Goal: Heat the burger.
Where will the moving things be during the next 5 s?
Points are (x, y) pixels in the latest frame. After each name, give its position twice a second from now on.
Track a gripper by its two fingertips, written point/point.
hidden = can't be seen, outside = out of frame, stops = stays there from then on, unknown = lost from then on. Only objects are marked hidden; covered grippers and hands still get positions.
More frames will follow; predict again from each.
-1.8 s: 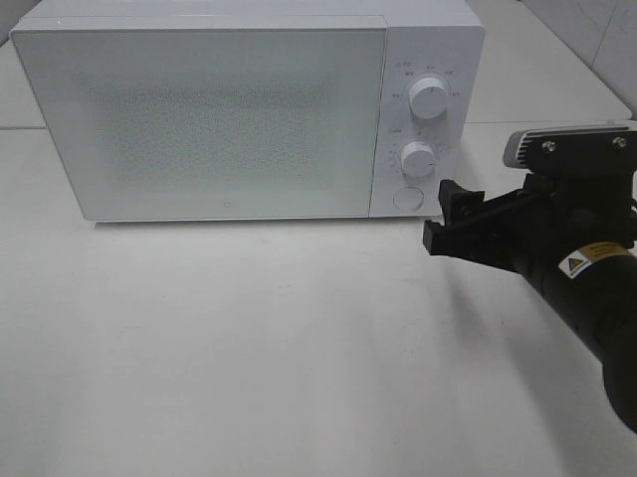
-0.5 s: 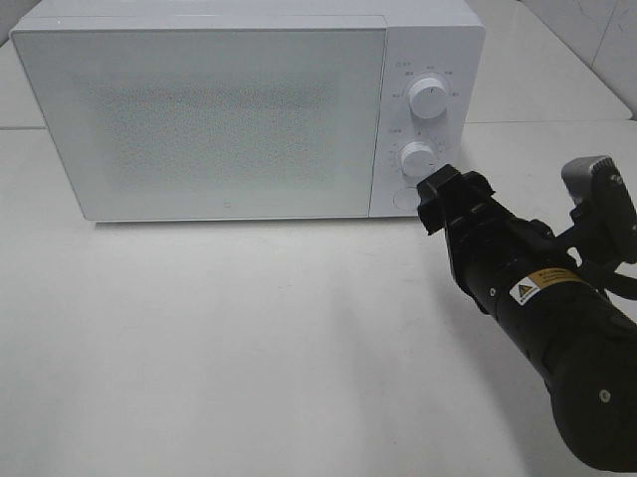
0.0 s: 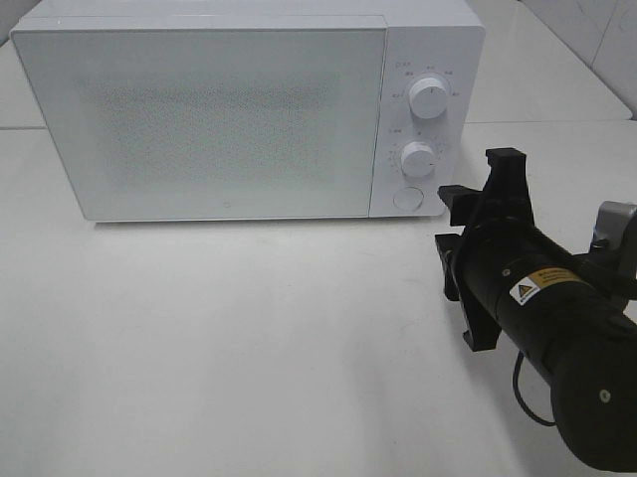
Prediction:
white microwave door: (211, 123) (211, 123) (211, 123) (211, 123) (211, 123) (211, 123) (211, 123) (211, 123) (191, 148) (166, 180) (135, 210)
right gripper: (442, 190)/(442, 197) (438, 221)/(438, 228) (435, 215)/(435, 222) (422, 208)/(422, 215) (408, 201)/(408, 208) (403, 197)/(403, 204) stops

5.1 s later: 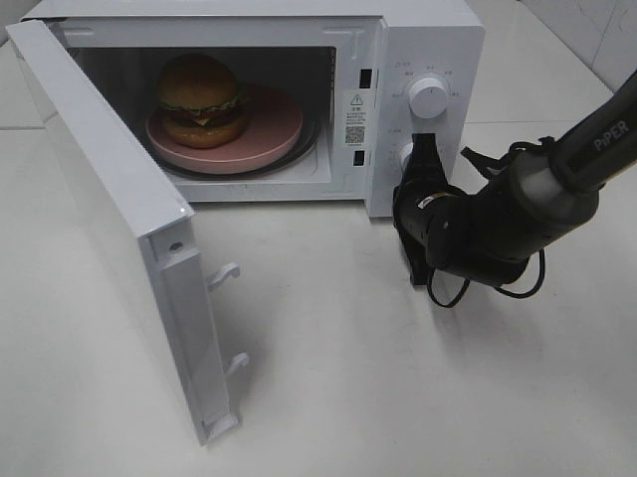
white microwave door: (121, 216) (116, 218) (111, 221) stops
right gripper: (402, 193)/(402, 200) (402, 201)/(403, 208) (402, 209)/(404, 215) (393, 214)/(395, 222) (363, 221)/(368, 240) (392, 269)/(422, 302) (431, 214)/(442, 298) (417, 176)/(461, 293) (409, 160)/(460, 293) (388, 129)/(431, 266) (340, 104)/(378, 230)

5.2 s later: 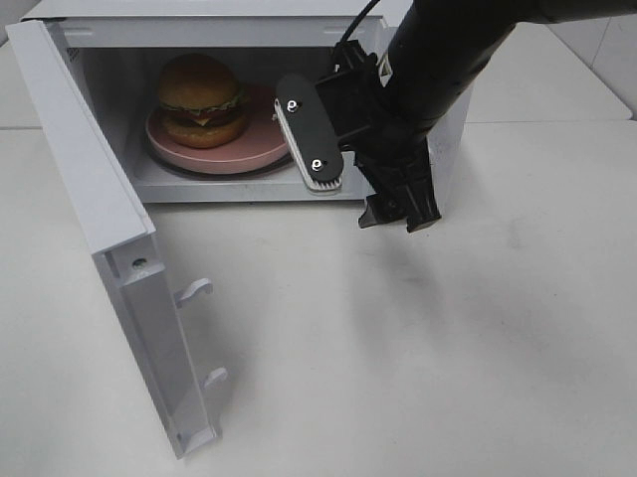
pink plate: (225, 129) (225, 129) (225, 129) (225, 129) (225, 129) (225, 129) (233, 126) (242, 124) (241, 137) (250, 153) (259, 169)
burger: (202, 101) (202, 101) (202, 101) (202, 101) (202, 101) (202, 101) (214, 98) (226, 94) (226, 107) (232, 119) (238, 131)
right gripper: (323, 99)/(360, 223) (294, 94)/(326, 210) (269, 91)/(295, 201) (250, 92)/(270, 197) (239, 93)/(254, 189) (239, 144)/(243, 169) (247, 145)/(250, 162) (257, 141)/(260, 156) (265, 151)/(269, 166) (284, 166)/(289, 180) (303, 181)/(308, 195)

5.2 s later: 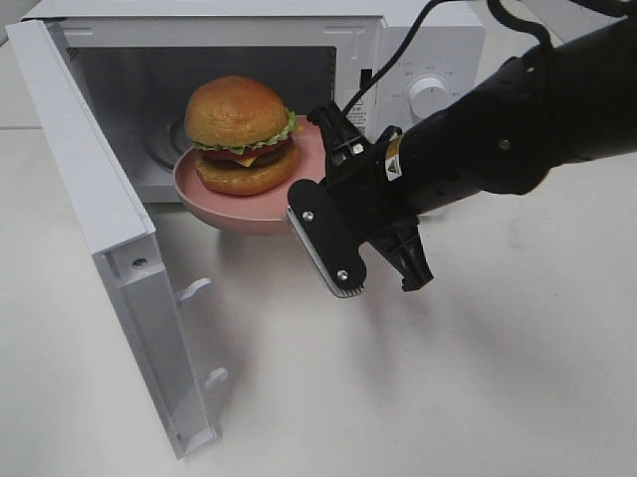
pink plate: (263, 176) (308, 190) (360, 202) (440, 209) (519, 215) (591, 218) (635, 206) (635, 194) hidden hidden hidden
burger: (241, 136) (282, 145) (330, 150) (409, 149) (488, 149) (565, 146) (635, 134) hidden hidden hidden hidden
right gripper: (312, 188)/(317, 202) (368, 206)/(374, 222) (428, 224)/(434, 242) (503, 244)/(506, 261) (577, 263)/(579, 279) (635, 278)/(635, 294) outside outside outside outside outside

